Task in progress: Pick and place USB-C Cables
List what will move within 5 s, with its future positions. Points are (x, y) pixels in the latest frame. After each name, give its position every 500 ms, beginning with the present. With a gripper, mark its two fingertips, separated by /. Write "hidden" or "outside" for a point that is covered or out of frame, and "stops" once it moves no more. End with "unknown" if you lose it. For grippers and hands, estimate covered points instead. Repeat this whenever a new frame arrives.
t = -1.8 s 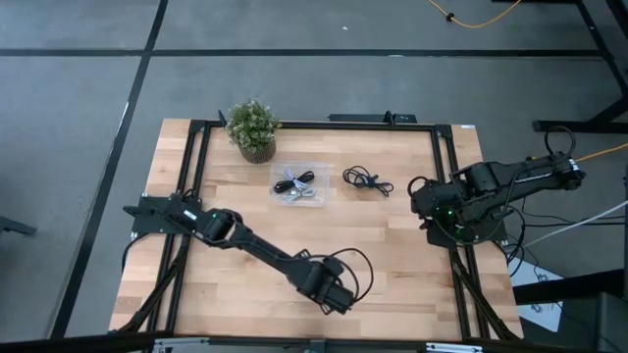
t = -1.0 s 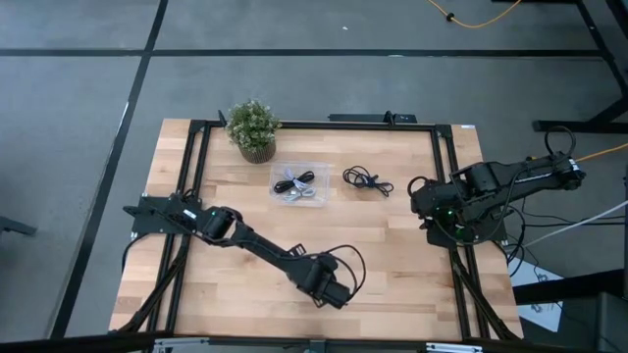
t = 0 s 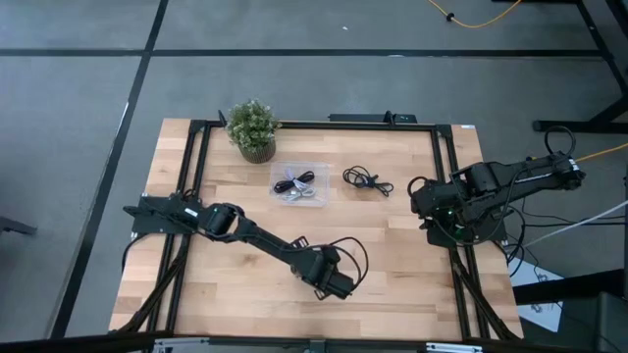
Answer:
robot's left gripper: (311, 263)/(314, 268) (308, 264)/(310, 267) (327, 230)/(327, 230) (310, 176)/(311, 177) (304, 170)/(306, 174) (302, 173)/(302, 179) (287, 173)/(288, 179) (262, 179)/(263, 185) (291, 213)/(292, 218) (297, 235)/(299, 240) (307, 246)/(308, 251)
robot's right gripper: (421, 228)/(421, 220) (421, 228)/(421, 220) (421, 228)/(421, 220) (421, 228)/(421, 220) (422, 229)/(422, 221) (393, 209)/(396, 201) (371, 154)/(376, 148) (361, 128)/(366, 123) (365, 142)/(369, 136) (361, 162)/(364, 156) (379, 181)/(381, 175)

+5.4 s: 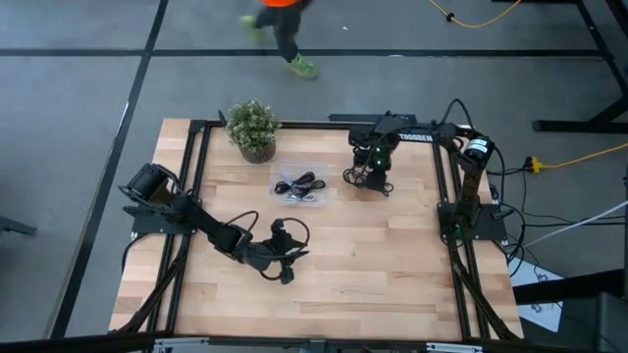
black loosely coiled USB-C cable: (367, 180) (367, 180) (366, 178) (359, 154) (323, 147) (306, 163) (297, 176) (293, 183) stops
robot's left gripper: (308, 246)/(310, 252) (309, 246)/(310, 251) (309, 246)/(310, 252) (306, 255)/(307, 261) (300, 265)/(300, 270) (300, 266)/(300, 271) (300, 265)/(300, 271) (300, 265)/(300, 271) (299, 267)/(300, 273) (292, 261)/(291, 267) (266, 226)/(264, 232)
robot's right gripper: (377, 184)/(379, 178) (379, 189)/(381, 184) (377, 189)/(379, 185) (376, 177)/(376, 177) (322, 155)/(322, 155) (313, 178)/(313, 178) (312, 184)/(312, 178) (342, 183)/(345, 176) (343, 210)/(344, 202) (397, 208)/(397, 197) (415, 226)/(411, 216)

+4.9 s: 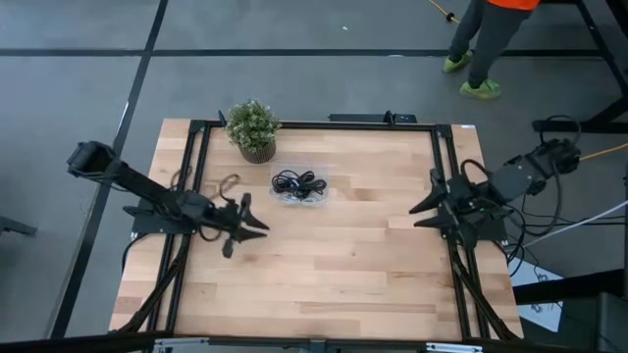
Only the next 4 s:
robot's left gripper: (270, 231)/(268, 236) (263, 218)/(262, 223) (254, 213)/(252, 218) (250, 210)/(248, 216) stops
robot's right gripper: (415, 224)/(411, 214) (417, 222)/(413, 213) (415, 217)/(412, 208) (404, 235)/(400, 226) (401, 240)/(397, 231) (405, 247)/(400, 238) (407, 246)/(402, 237) (409, 240)/(403, 231) (407, 241)/(402, 232)

